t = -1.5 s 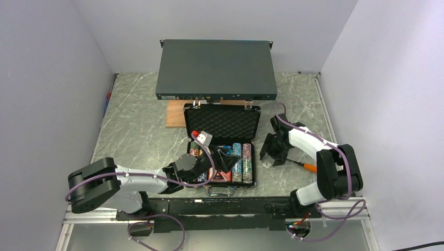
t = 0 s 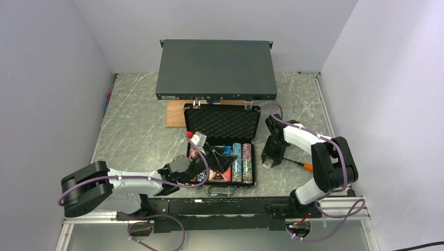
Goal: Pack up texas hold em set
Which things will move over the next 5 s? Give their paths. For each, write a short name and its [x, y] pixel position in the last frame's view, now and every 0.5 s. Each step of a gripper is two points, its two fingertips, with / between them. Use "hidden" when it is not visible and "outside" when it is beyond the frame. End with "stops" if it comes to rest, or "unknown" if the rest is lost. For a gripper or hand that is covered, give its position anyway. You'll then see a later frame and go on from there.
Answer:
robot's left gripper: [226, 149]/[237, 156] [230, 147]/[241, 154] [244, 148]/[254, 153] [241, 148]/[251, 153] [214, 145]/[226, 152] [212, 146]/[220, 154] stops
robot's right gripper: [264, 163]/[271, 166] [264, 157]/[270, 161] [255, 146]/[261, 151] [255, 146]/[257, 147] [249, 142]/[257, 146] [249, 147]/[257, 151] [250, 149]/[257, 153] [249, 151]/[256, 154] stops

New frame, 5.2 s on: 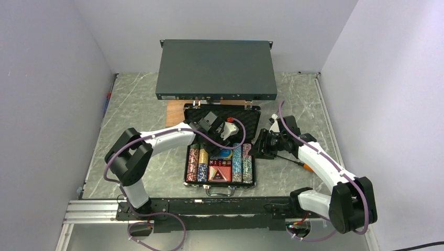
robot's left gripper: [212, 147]/[217, 155] [214, 146]/[217, 151] [218, 144]/[221, 149] [227, 147]/[230, 152] [229, 150]/[232, 155] [230, 151]/[233, 156] [223, 146]/[230, 157] [184, 132]/[196, 144] [168, 136]/[182, 146] stops
robot's right gripper: [249, 153]/[255, 156] [248, 153]/[254, 156] [248, 154]/[254, 157] [238, 144]/[244, 149] [234, 147]/[239, 150] [232, 151]/[235, 153] [239, 154]/[239, 154] [244, 174]/[244, 174] [246, 182]/[246, 181] [247, 182]/[249, 178] [240, 171]/[253, 160]

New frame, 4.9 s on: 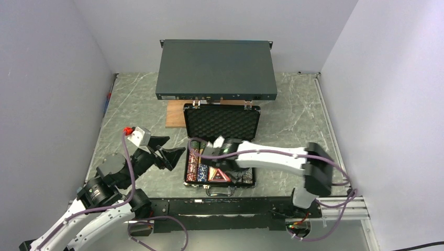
black poker case with hinged lid: [221, 146] [221, 146] [221, 146] [221, 148] [220, 160] stops
robot's left gripper: [170, 137]/[185, 147] [178, 140]/[192, 147] [178, 140]/[192, 147] [174, 137]/[189, 143] [167, 136]/[183, 142] [205, 151]/[211, 154] [210, 167]/[213, 169] [210, 168]/[212, 169] [208, 168]/[210, 169] [201, 168]/[206, 169] [194, 168]/[195, 168]
robot's right gripper: [242, 175]/[252, 164] [261, 127]/[274, 136] [266, 111]/[268, 121] [249, 109]/[252, 115] [242, 132]/[250, 135] [240, 181]/[252, 182] [244, 193]/[246, 193] [250, 198]/[251, 198] [239, 193]/[240, 193] [231, 189]/[232, 188] [197, 185]/[197, 185]

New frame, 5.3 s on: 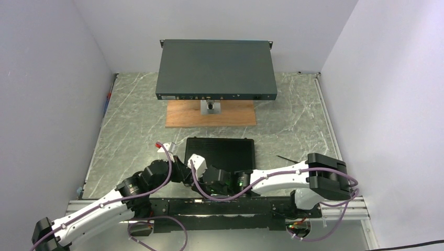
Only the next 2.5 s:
robot's left gripper: [191, 168]/[192, 168] [192, 168]/[192, 168] [186, 164]/[191, 164] [159, 142]/[171, 147] [105, 132]/[122, 140] unknown
robot's right gripper: [192, 188]/[192, 188] [200, 192]/[200, 192] [210, 166]/[211, 166] [241, 137]/[252, 134] [291, 106]/[317, 112] unknown

